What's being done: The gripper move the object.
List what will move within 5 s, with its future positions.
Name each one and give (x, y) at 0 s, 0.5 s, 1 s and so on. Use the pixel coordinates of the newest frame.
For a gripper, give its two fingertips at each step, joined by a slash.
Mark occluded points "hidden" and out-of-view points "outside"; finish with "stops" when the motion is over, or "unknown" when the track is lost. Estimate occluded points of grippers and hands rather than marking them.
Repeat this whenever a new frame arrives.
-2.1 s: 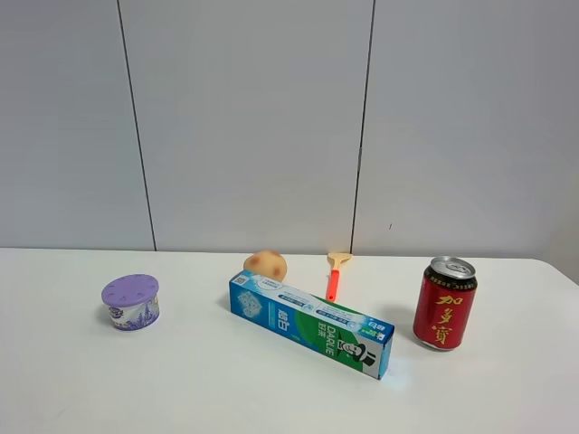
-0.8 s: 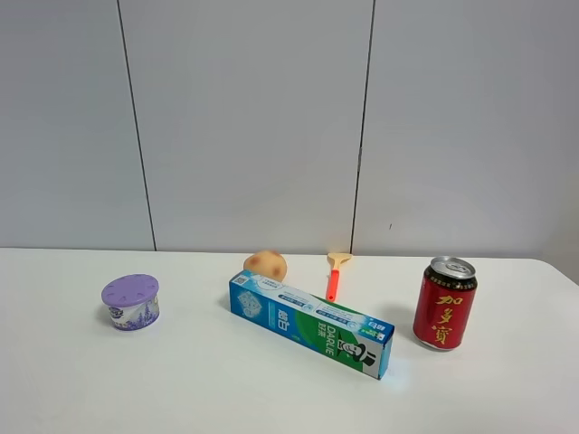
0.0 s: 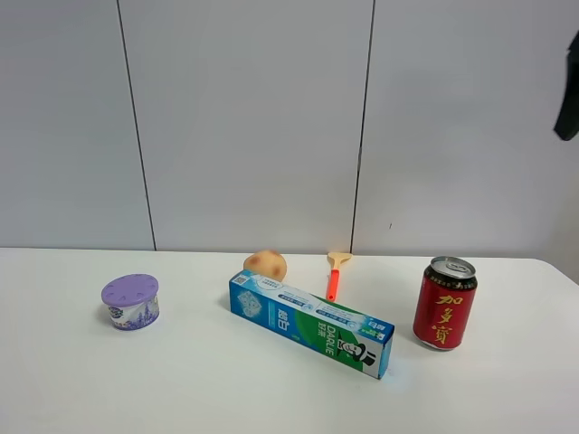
red drink can: (445, 303) (445, 303) (445, 303) (445, 303) (445, 303) (446, 294) (455, 252) (415, 201) (292, 228) (212, 250) (212, 260)
black robot gripper: (565, 139)/(577, 145) (422, 210)/(490, 207) (420, 251)/(486, 241) (415, 281)/(478, 268) (415, 310)/(475, 296) (429, 300)/(476, 291) (438, 257)/(487, 249) (400, 204)/(447, 198) (275, 236)/(324, 224) (193, 262)/(244, 246) (193, 272)/(244, 256)

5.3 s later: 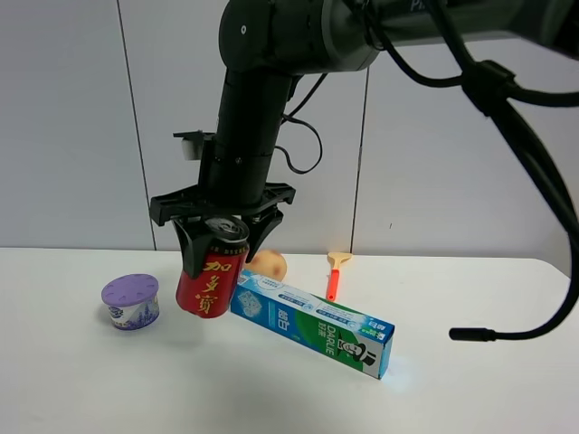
red drink can: (213, 267) (219, 291) (226, 316) (229, 318) (226, 314) stops
black robot gripper: (193, 278)/(244, 262) (200, 303)/(250, 284) (208, 329)/(256, 307) (211, 331)/(258, 307) (198, 303)/(260, 274) (235, 150)/(305, 131) (288, 30)/(362, 18) outside outside outside outside

